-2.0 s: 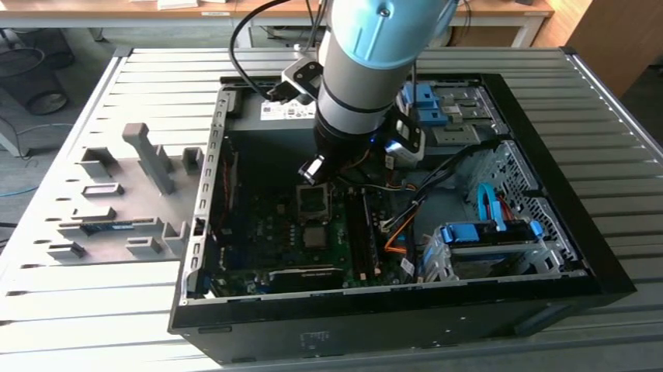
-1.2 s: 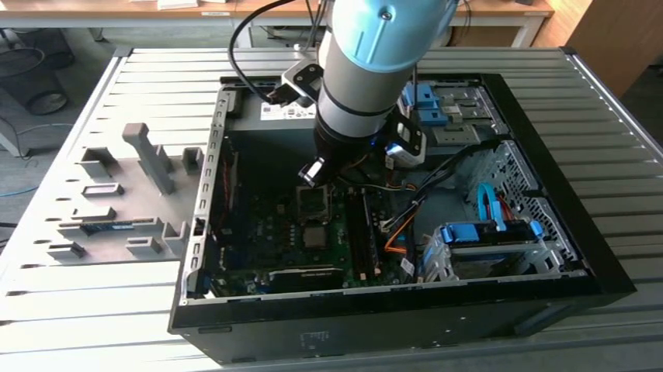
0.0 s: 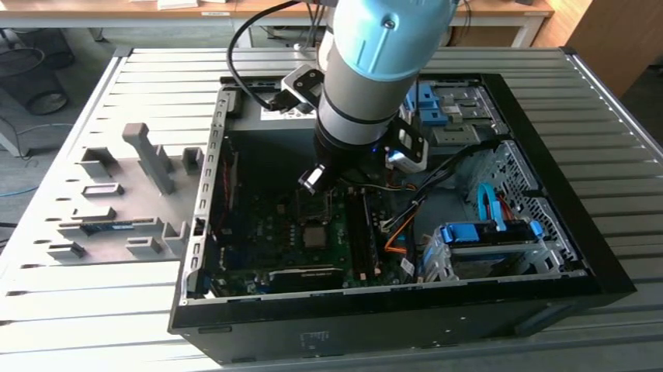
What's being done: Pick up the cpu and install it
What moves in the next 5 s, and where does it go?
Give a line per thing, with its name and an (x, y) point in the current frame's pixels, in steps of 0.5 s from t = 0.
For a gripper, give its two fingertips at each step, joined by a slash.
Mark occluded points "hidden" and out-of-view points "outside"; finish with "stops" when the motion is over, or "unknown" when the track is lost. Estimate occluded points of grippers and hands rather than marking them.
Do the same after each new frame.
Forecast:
metal CPU socket cover: (313, 206) (313, 207) (313, 210) (314, 217) (315, 231) stops
gripper: (330, 183)/(330, 184) (331, 186)/(331, 186) (331, 194)/(331, 194) (332, 200)/(332, 200) (332, 202)/(332, 202) (332, 202)/(332, 202) (332, 203)/(332, 203) (332, 204)/(332, 204) (334, 203)/(334, 203) (334, 194)/(334, 194) (335, 189)/(334, 189)

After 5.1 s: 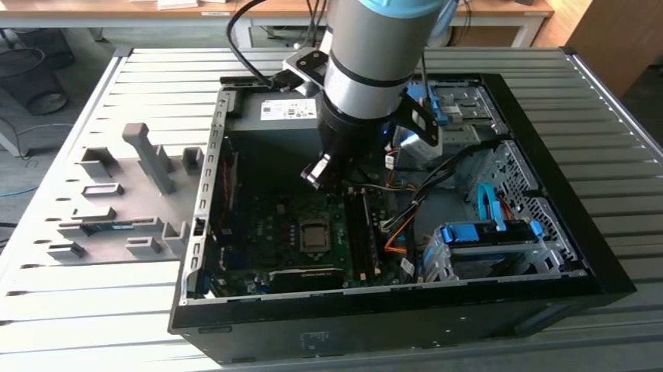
gripper: (335, 189)/(335, 189) (339, 189)/(339, 189) (341, 182)/(340, 183) (340, 176)/(340, 176) (340, 177)/(340, 177) (345, 179)/(345, 179) (351, 181)/(351, 181) stops

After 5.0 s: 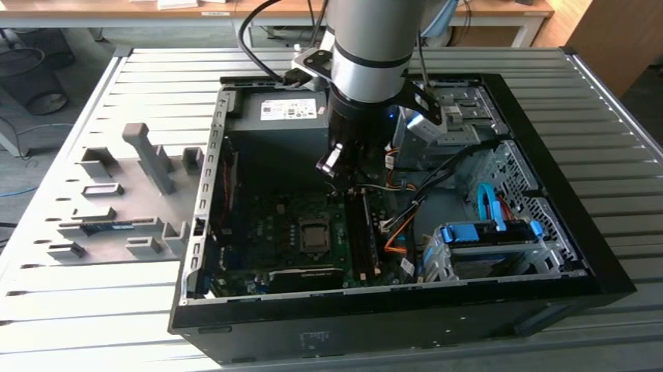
gripper: (348, 184)/(348, 184) (348, 184)/(348, 184) (348, 183)/(348, 183) (347, 180)/(347, 180) (345, 179)/(345, 179) (344, 182)/(344, 182) (342, 185)/(342, 185) (341, 188)/(341, 188) (339, 191)/(339, 191) (338, 195)/(338, 195) (337, 198)/(337, 198)

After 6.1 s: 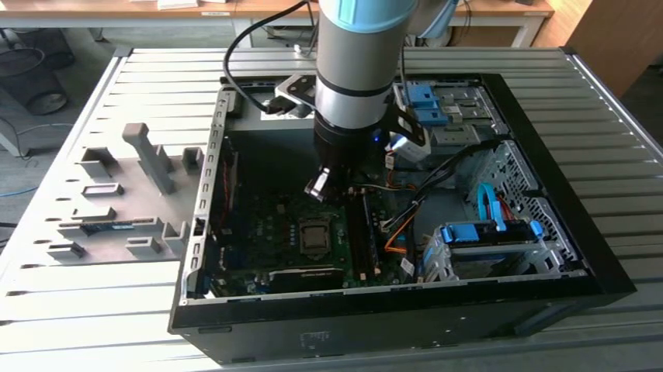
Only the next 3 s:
gripper: (337, 204)/(337, 204) (337, 205)/(337, 205) (336, 209)/(336, 209) (336, 213)/(336, 213) (337, 217)/(337, 217) (337, 221)/(337, 221) (337, 225)/(337, 225)

